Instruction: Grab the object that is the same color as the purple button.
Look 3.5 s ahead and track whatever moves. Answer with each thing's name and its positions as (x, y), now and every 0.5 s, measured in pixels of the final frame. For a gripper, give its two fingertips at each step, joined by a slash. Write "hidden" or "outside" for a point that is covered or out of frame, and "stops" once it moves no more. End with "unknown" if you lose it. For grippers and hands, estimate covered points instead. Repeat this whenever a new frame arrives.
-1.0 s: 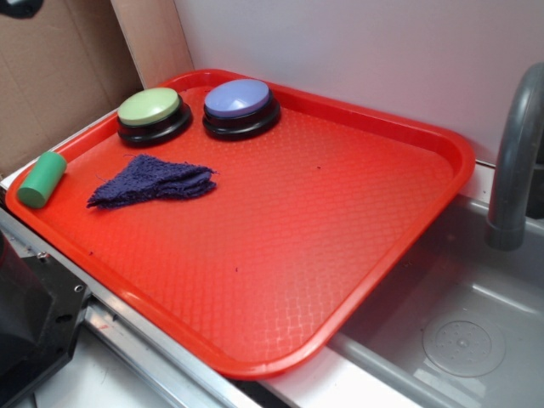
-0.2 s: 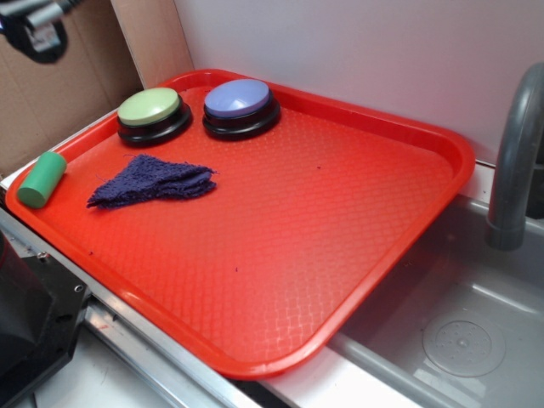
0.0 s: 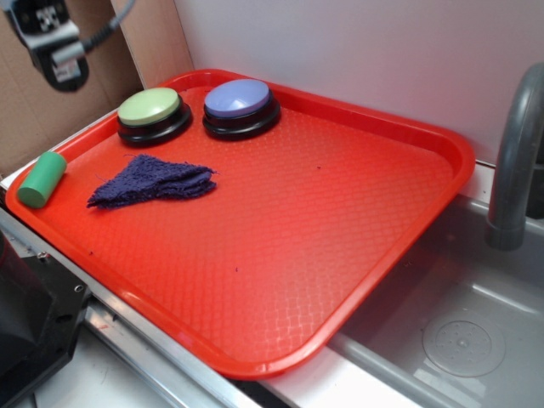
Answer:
dark purple cloth: (151, 182) (151, 182) (152, 182) (154, 181) (157, 177) (154, 173) (143, 167) (156, 136)
robot's right gripper: (50, 51)/(78, 80) (127, 108)/(132, 149) (175, 137)/(164, 180) (205, 162)/(186, 202) (210, 165)/(195, 193) (202, 175)/(194, 192) (193, 158)/(197, 168) (211, 110)/(224, 119)

